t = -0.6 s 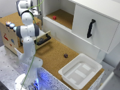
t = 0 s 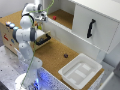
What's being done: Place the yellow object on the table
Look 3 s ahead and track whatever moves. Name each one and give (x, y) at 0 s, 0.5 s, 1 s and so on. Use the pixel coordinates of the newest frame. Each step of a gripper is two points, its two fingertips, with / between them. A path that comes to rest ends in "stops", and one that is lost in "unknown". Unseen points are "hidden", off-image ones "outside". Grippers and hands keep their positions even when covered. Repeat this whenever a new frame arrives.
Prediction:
small yellow object: (40, 28) (45, 35) (50, 42) (53, 47) (56, 50) (57, 51) (59, 52)
gripper: (42, 25)/(40, 25) (48, 33)/(46, 32) (52, 40)/(50, 39) (56, 44)/(54, 43) (58, 48)/(56, 46) (60, 49)/(58, 48) (61, 50)/(59, 49)

